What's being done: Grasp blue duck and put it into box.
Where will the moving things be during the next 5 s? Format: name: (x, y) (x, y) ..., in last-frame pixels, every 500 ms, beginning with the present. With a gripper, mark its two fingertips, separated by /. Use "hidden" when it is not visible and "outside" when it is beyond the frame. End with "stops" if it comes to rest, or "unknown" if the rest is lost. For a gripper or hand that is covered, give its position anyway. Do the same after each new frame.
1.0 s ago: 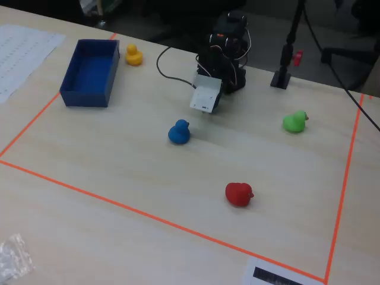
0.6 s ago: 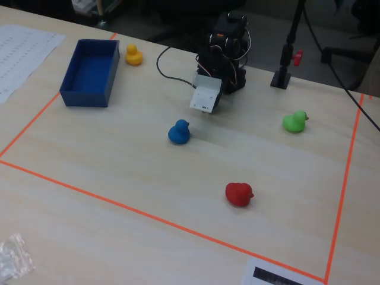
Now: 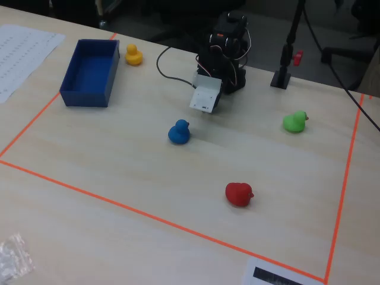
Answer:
blue rubber duck: (179, 132) (179, 132) (179, 132) (179, 132) (179, 132) (179, 132) (179, 132) (174, 132) (140, 110) (106, 77) (90, 53)
gripper: (205, 113)/(206, 113) (205, 113)/(205, 113) (205, 113)/(205, 113) (204, 104)/(204, 104) (172, 114)/(190, 121) (167, 129)/(185, 138) (167, 135)/(185, 145) (168, 136)/(181, 142) (150, 127)/(153, 129) (80, 41)/(81, 44) (90, 63)/(90, 65)

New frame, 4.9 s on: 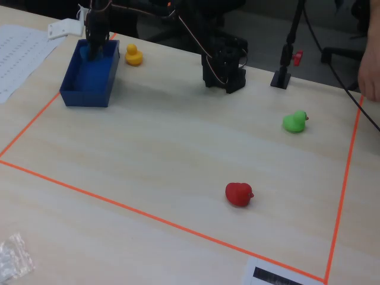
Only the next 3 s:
blue rubber duck: (91, 51) (89, 63) (86, 74) (85, 79) stops
gripper: (90, 56)/(90, 59) (85, 76)/(84, 79) (82, 62)/(81, 76) (181, 108)/(181, 108) (206, 116)/(206, 116) (206, 112)/(206, 112) (206, 112)/(206, 112)

